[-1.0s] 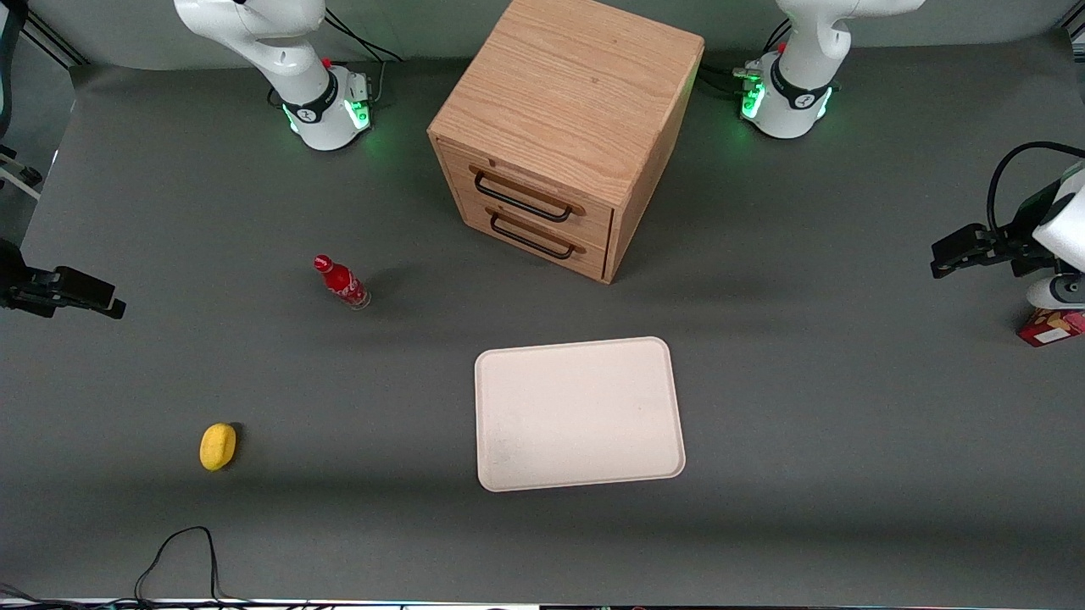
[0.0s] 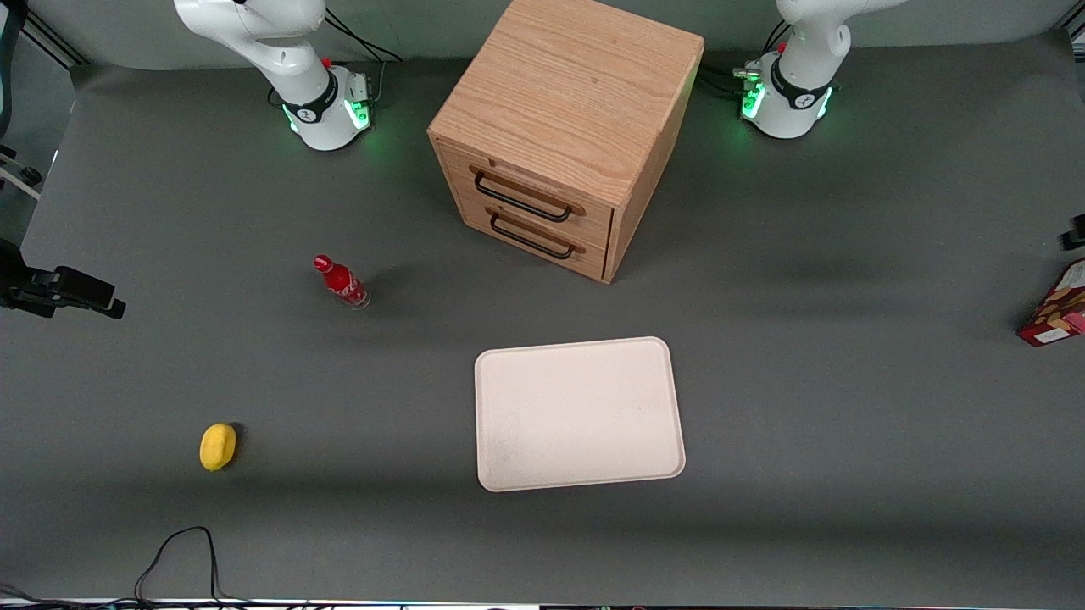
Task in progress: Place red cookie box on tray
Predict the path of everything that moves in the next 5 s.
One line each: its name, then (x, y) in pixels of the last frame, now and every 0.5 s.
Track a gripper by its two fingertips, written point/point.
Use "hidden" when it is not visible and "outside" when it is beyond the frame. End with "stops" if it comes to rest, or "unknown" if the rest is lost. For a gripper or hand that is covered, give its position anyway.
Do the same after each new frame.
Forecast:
gripper: (1075, 242)/outside outside outside outside outside (1083, 265)/outside (1075, 273)/outside outside outside outside outside

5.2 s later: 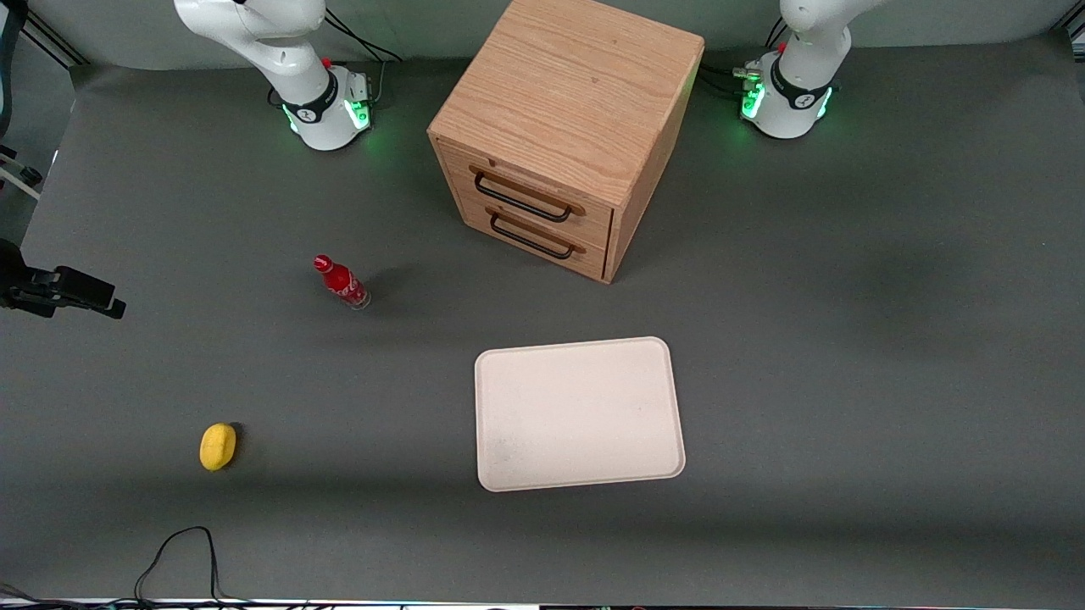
red cookie box: hidden (970, 322) (759, 312) (688, 315) (663, 376) (660, 390) (658, 403) stops
gripper: outside (973, 322)/(975, 323) (760, 309)/(762, 309) (687, 304)/(689, 304) (664, 377)/(666, 377) (658, 394)/(659, 394) (656, 404)/(657, 404) (648, 407)/(673, 404) (668, 361)/(727, 354) (820, 291)/(894, 281) (903, 285)/(977, 279)

